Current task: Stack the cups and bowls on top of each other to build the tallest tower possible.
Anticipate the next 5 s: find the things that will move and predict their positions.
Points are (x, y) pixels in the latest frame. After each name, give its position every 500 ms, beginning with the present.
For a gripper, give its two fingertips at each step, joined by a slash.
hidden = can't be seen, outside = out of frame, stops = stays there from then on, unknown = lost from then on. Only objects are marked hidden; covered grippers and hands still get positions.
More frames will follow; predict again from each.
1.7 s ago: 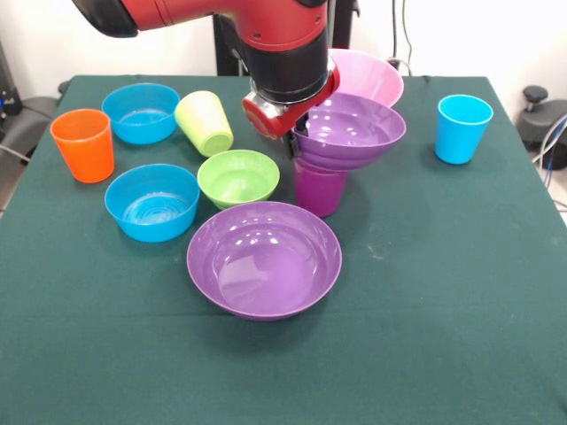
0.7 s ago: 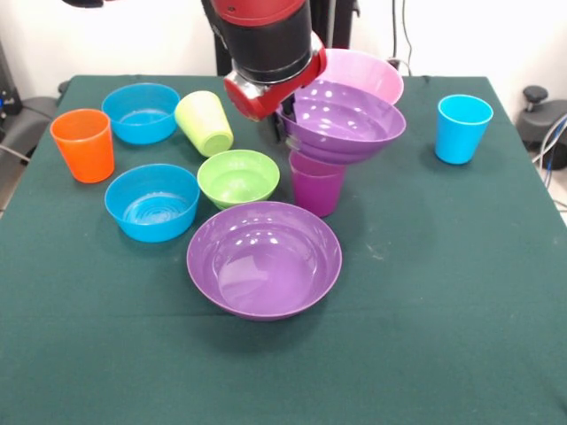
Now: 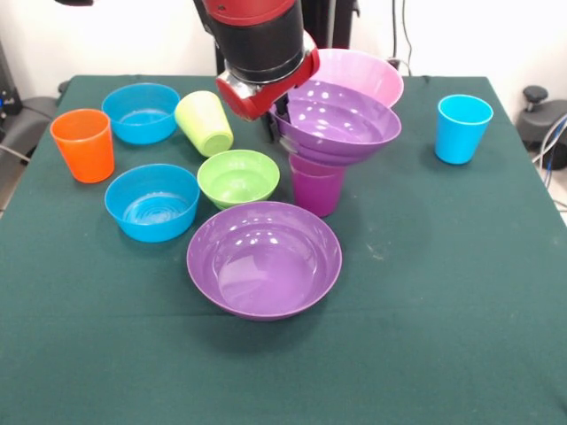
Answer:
purple bowl: (334, 122) (344, 127) (345, 130) (344, 130) (337, 129) (328, 128) (325, 129) (327, 129) (330, 129) stops
gripper: (284, 133)/(284, 133) (297, 139)/(297, 139) (296, 142)/(296, 142) (295, 143)/(295, 143) (290, 142)/(290, 142) (275, 139)/(275, 139) (274, 138)/(274, 138) (276, 139)/(276, 139) (279, 139)/(279, 139) stops

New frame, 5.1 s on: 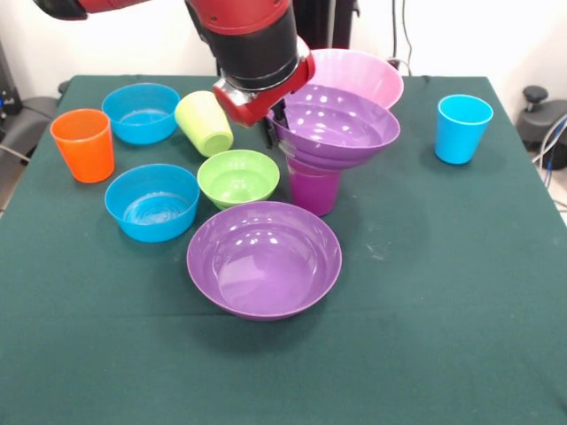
purple bowl: (333, 127) (325, 113) (317, 100) (314, 96) (311, 98) (304, 102) (301, 106) (315, 131) (318, 139) (319, 139) (316, 136)
gripper: (282, 138)/(282, 138) (272, 125)/(272, 125) (258, 109)/(258, 109) (259, 110)/(259, 110) (258, 113)/(258, 113) (251, 116)/(251, 116) (249, 121)/(249, 121) (261, 141)/(261, 141) (266, 154)/(266, 154) (266, 154)/(266, 154) (265, 148)/(265, 148)

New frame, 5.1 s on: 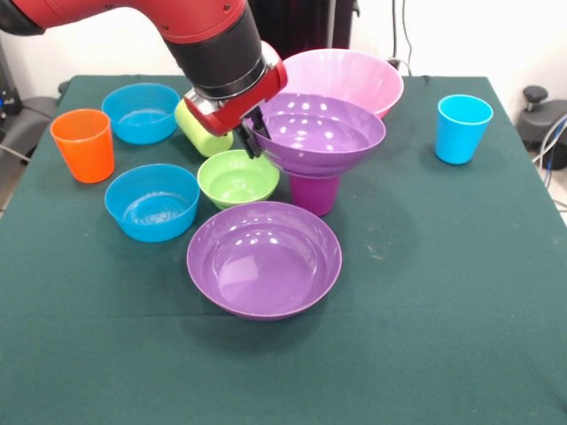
purple bowl: (315, 135) (324, 127) (344, 119) (341, 120) (335, 123) (333, 124) (332, 125) (330, 126) stops
gripper: (264, 147)/(264, 147) (273, 140)/(273, 140) (296, 134)/(296, 134) (294, 134)/(294, 134) (290, 137)/(290, 137) (288, 138)/(288, 138) (287, 138)/(287, 138) (285, 139)/(285, 139) stops

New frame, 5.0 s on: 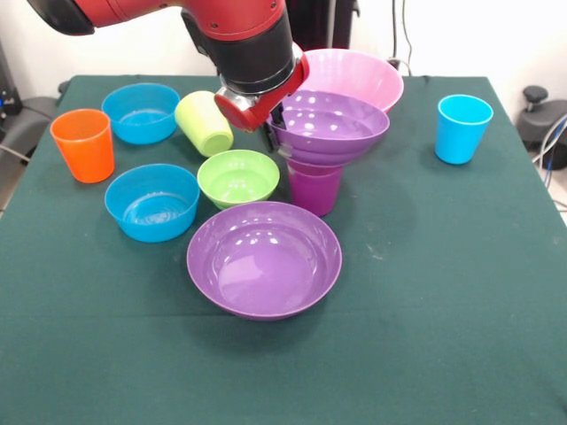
gripper: (281, 141)/(281, 141) (281, 142)/(281, 142) (293, 131)/(271, 153) (293, 131)/(271, 153) (289, 129)/(267, 151) (278, 116)/(253, 138) (273, 100)/(247, 122) (247, 105)/(220, 127) (217, 121)/(191, 146) (200, 142)/(175, 168) (217, 174)/(194, 201)

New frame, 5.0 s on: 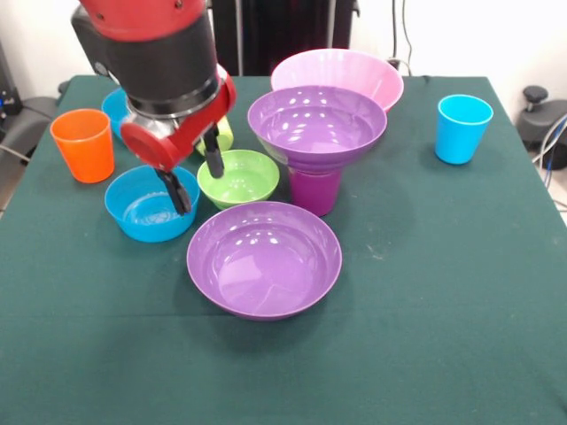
gripper: (215, 171)/(191, 197) (231, 194)/(209, 221) (230, 197)/(209, 223) (212, 198)/(191, 223) (202, 198)/(181, 222) (200, 186)/(180, 210) (191, 183)/(171, 207) (188, 181)/(168, 205) (185, 186)/(165, 209) (188, 186)/(168, 210) (205, 187)/(185, 211)

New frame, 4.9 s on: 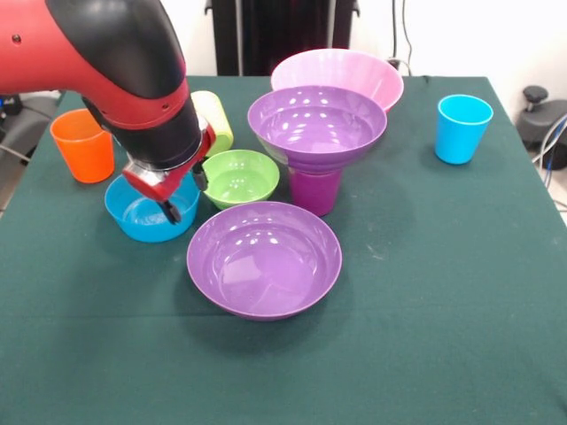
purple bowl: (264, 260) (264, 260) (264, 260) (264, 260) (264, 260) (265, 261) (266, 257) (258, 258) (256, 262) (266, 278) (275, 295)
small green bowl: (238, 181) (238, 181) (238, 181) (238, 181) (238, 181) (238, 181) (240, 180) (242, 174) (243, 171) (244, 166) (246, 159)
gripper: (203, 187)/(183, 212) (215, 183)/(196, 208) (215, 183)/(196, 208) (215, 183)/(196, 208) (215, 184)/(195, 208) (221, 191)/(202, 216) (226, 202)/(208, 226) (236, 203)/(220, 227) (239, 202)/(224, 226) (230, 200)/(215, 224) (213, 186)/(195, 210)

